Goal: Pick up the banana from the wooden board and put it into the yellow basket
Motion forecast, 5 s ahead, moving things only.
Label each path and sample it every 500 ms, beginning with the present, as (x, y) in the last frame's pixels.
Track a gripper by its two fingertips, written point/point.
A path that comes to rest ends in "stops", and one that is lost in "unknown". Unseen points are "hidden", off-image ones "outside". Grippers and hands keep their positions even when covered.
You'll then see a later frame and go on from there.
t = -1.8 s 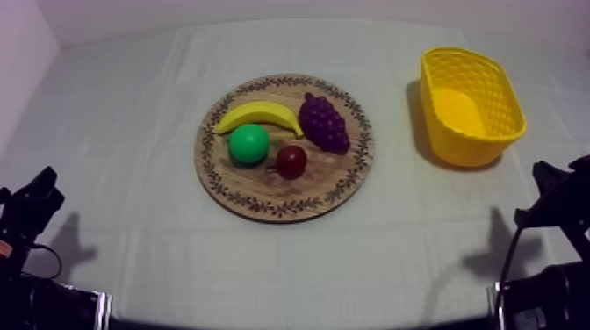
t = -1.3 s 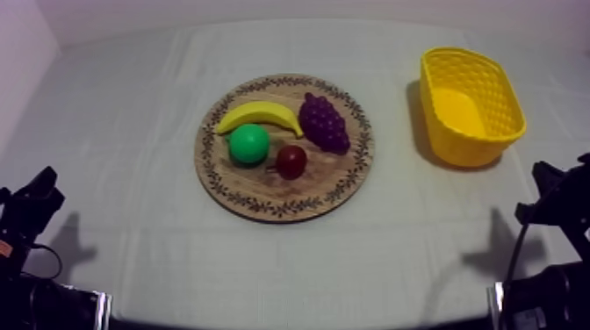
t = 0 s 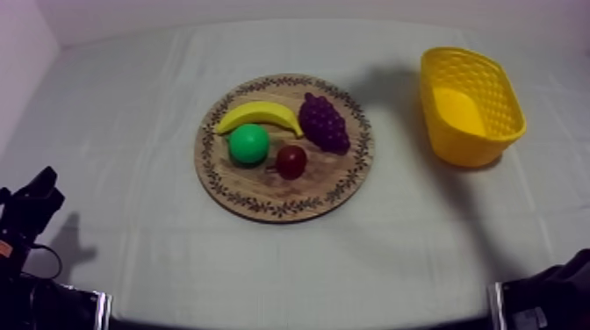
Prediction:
green round fruit: (249, 144) (249, 144) (249, 144) (249, 144) (249, 144) (249, 144) (249, 144) (248, 145) (246, 146) (239, 149) (232, 151)
robot's right gripper: outside outside (317, 44)/(320, 34) (277, 75)/(280, 63) (277, 79)/(281, 59) (276, 76)/(295, 20) (264, 98)/(283, 42) (261, 118)/(278, 67) (261, 127)/(277, 77) (259, 136)/(275, 87) (258, 143)/(273, 95)

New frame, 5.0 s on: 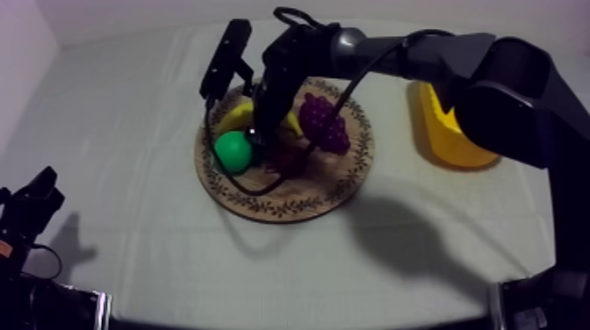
yellow banana: (259, 114) (259, 114) (256, 114) (255, 108) (266, 82) (362, 15) (456, 6) (473, 27) (477, 54) (475, 73) (468, 92)
robot's right gripper: (258, 143)/(273, 95) (257, 135)/(268, 101) (261, 131)/(269, 109) (262, 120)/(271, 100) (270, 91)/(281, 72) outside outside (464, 37)/(484, 36) (470, 64)/(490, 63) (465, 92)/(485, 90) (458, 95)/(489, 93)

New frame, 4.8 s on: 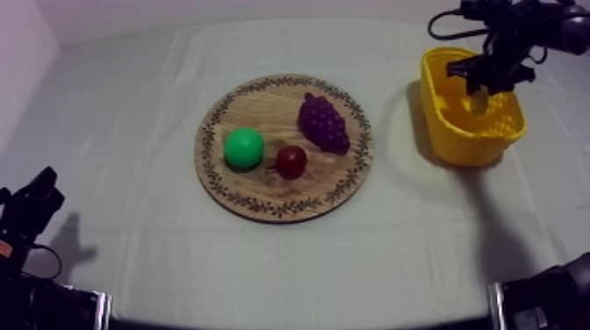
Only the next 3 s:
yellow banana: (472, 83) (461, 106) stops
robot's right gripper: (463, 93)/(485, 91) (462, 92)/(483, 91) (496, 29)/(500, 30) (548, 42)/(549, 42) (534, 151)/(535, 151) (534, 164)/(535, 164) (533, 167)/(533, 166)

